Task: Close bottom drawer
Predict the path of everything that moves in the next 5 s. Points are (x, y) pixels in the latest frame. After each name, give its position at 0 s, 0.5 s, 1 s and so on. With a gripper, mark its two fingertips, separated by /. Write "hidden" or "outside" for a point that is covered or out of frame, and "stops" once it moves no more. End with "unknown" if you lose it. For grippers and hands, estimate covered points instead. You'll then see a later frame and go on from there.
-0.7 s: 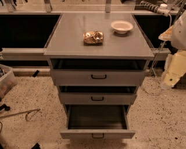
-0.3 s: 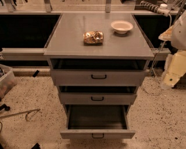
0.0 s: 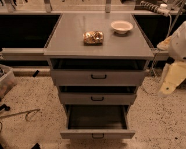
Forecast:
white gripper with yellow fingers: (158, 46)/(160, 96) (144, 69)/(143, 117) (135, 85)/(133, 133) (129, 97)/(127, 145) (123, 107)/(122, 148) (116, 115)/(115, 148) (108, 126)/(106, 148) (107, 129)/(105, 148) (107, 131)/(104, 148) (107, 131)/(105, 148) (108, 130)/(106, 148)

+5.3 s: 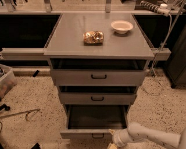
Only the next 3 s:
grey drawer with black handle: (98, 122) (98, 121) (98, 121) (98, 121) (98, 118) (97, 112) (97, 107)
white gripper with yellow fingers: (110, 130)/(108, 148) (110, 131)/(108, 148) (111, 133)/(109, 148) (112, 135)/(110, 148) (111, 134)/(109, 148) (109, 131)/(107, 148) (106, 128)/(105, 147)

